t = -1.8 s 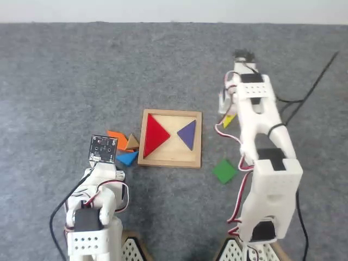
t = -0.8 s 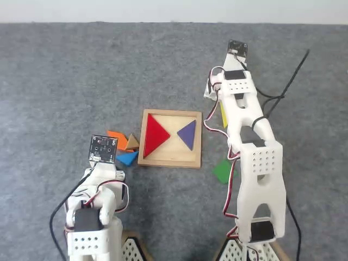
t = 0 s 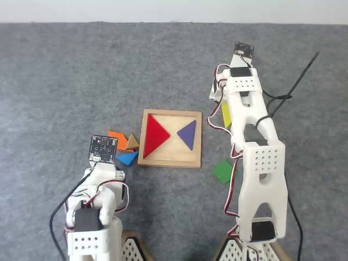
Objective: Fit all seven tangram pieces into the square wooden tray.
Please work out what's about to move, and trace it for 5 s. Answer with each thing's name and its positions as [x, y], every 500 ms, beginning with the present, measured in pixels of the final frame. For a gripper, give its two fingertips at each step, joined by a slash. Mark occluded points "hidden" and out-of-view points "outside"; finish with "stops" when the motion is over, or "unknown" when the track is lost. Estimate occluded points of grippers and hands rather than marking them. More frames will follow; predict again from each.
yellow large triangle: [232, 110] [234, 113] [237, 116] [239, 118] [239, 119] [239, 120] [238, 120] [238, 120] [238, 118] [237, 112] [235, 104]
right gripper: [228, 101]/[237, 103] [227, 105]/[240, 104] [225, 109]/[243, 105] [226, 112]/[245, 107] [229, 117]/[247, 111] [224, 124]/[243, 119] [223, 124]/[243, 119] [222, 124]/[242, 119] [223, 125]/[243, 119] [225, 118]/[244, 114] [223, 101]/[242, 102]

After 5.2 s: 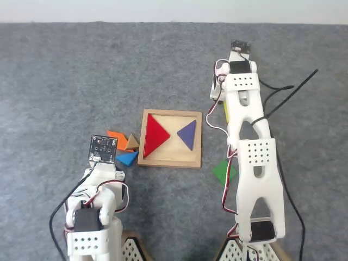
yellow large triangle: [234, 104] [234, 103] [234, 103] [234, 105] [230, 116] [229, 119] [229, 119] [229, 119] [229, 116] [197, 115] [176, 116]
right gripper: [222, 101]/[240, 103] [223, 96]/[237, 98] [223, 97]/[236, 98] [233, 98]/[246, 99] [219, 107]/[236, 105] [210, 120]/[228, 114] [211, 121]/[230, 115] [213, 122]/[231, 114] [217, 116]/[231, 111] [185, 118]/[198, 111] [168, 125]/[174, 113]

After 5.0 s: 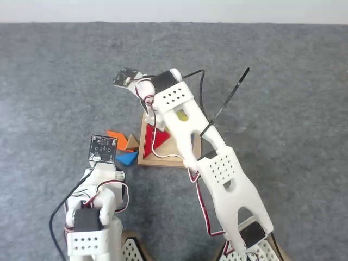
yellow large triangle: [176, 116] [174, 119] [177, 119] [170, 121] [173, 117] [175, 118] [176, 120] [176, 125] [175, 133] [174, 135] [174, 141]
square wooden tray: [171, 138] [171, 138] [171, 138] [171, 138] [171, 138] [171, 138] [171, 138] [170, 142] [169, 149] [168, 151] [167, 157]
red large triangle: [154, 135] [154, 136] [162, 138] [154, 138] [156, 138] [155, 138] [154, 138] [154, 141] [152, 146] [152, 148] [150, 153]
purple medium triangle: [188, 134] [188, 135] [188, 136] [188, 137] [188, 137] [188, 137] [188, 137] [187, 141] [187, 147] [187, 149] [185, 156]
right gripper: [168, 125]/[174, 113] [168, 127]/[172, 114] [172, 128]/[175, 114] [163, 130]/[166, 116] [167, 125]/[171, 111] [170, 128]/[173, 113] [172, 130]/[175, 114] [174, 136]/[174, 117] [174, 142]/[172, 121] [171, 143]/[170, 122] [170, 148]/[168, 127]

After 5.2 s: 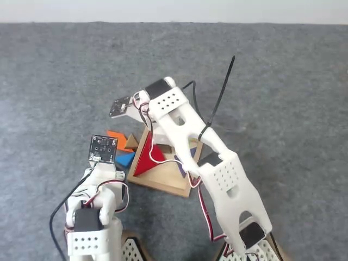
square wooden tray: [166, 160] [166, 160] [166, 159] [169, 154] stops
purple medium triangle: [184, 160] [184, 161] [184, 159] [186, 154] stops
left gripper: [103, 182]/[109, 182] [103, 182]/[109, 182] [103, 182]/[109, 182] [103, 182]/[109, 182] [103, 182]/[109, 182] [115, 180]/[120, 181] [127, 178]/[132, 180] [127, 170]/[132, 173] [117, 155]/[122, 158] [136, 146]/[141, 149] [155, 138]/[159, 141]
right gripper: [170, 151]/[168, 129] [169, 159]/[166, 138] [169, 158]/[166, 138] [171, 146]/[169, 128] [243, 113]/[257, 105] [250, 133]/[263, 127] [256, 153]/[269, 149] [260, 165]/[273, 163] stops

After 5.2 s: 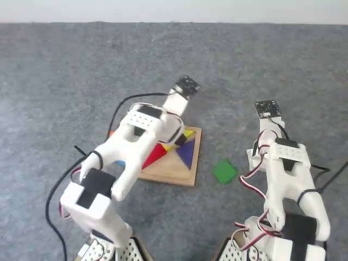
yellow large triangle: [172, 138] [173, 139] [174, 140] [175, 141] [175, 141] [175, 141] [176, 143] stops
purple medium triangle: [187, 153] [187, 157] [187, 162] stops
left gripper: [162, 134]/[167, 138] [162, 139]/[167, 142] [163, 143]/[167, 147] [163, 147]/[167, 151] [167, 153]/[171, 158] [170, 159]/[173, 163] [169, 161]/[173, 165] [169, 160]/[173, 164] [170, 158]/[174, 162] [173, 155]/[178, 158] [171, 159]/[175, 162]

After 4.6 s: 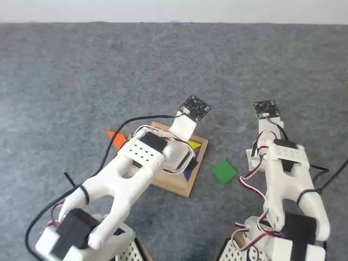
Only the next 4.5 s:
yellow large triangle: [177, 145] [177, 145] [177, 145] [177, 145] [177, 145] [177, 145] [179, 141] [182, 136] [185, 131] [173, 131]
square wooden tray: [170, 159] [170, 159] [170, 159] [170, 159] [170, 159] [170, 159] [172, 155] [175, 150] [178, 145] [167, 146]
red large triangle: [153, 153] [153, 153] [153, 153] [153, 153] [153, 153] [153, 153] [155, 150] [158, 145] [160, 140] [150, 141]
purple medium triangle: [188, 164] [188, 164] [188, 164] [188, 164] [188, 164] [188, 164] [190, 160] [193, 154] [196, 148] [187, 144]
left gripper: [173, 154]/[178, 158] [170, 160]/[174, 164] [143, 140]/[148, 142] [109, 134]/[115, 134] [97, 134]/[103, 133] stops
right gripper: [259, 167]/[272, 165] [259, 167]/[272, 165] [258, 166]/[271, 164] [211, 157]/[223, 154] [184, 156]/[194, 153] [173, 161]/[183, 158] [175, 157]/[184, 154] [180, 151]/[189, 148] [185, 145]/[194, 142] [178, 149]/[186, 144]

